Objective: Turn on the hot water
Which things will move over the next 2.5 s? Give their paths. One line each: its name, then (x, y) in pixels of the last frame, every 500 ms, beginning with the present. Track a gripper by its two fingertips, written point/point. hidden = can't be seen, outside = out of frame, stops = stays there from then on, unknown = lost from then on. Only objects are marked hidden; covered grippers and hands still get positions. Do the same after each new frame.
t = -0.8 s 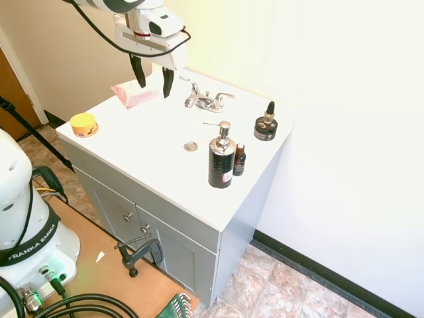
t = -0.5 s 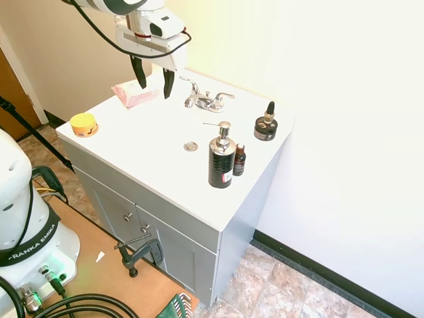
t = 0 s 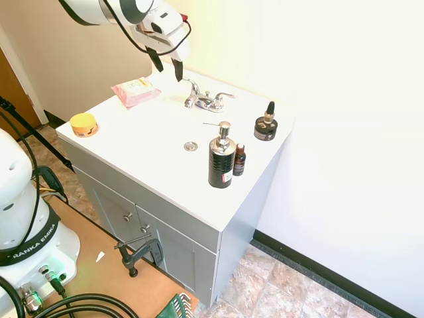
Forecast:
robot gripper: (161, 72)/(179, 81) (178, 71)/(195, 80) (180, 76)/(195, 83) (181, 78)/(196, 86) (186, 83)/(202, 90) (189, 86)/(205, 91)

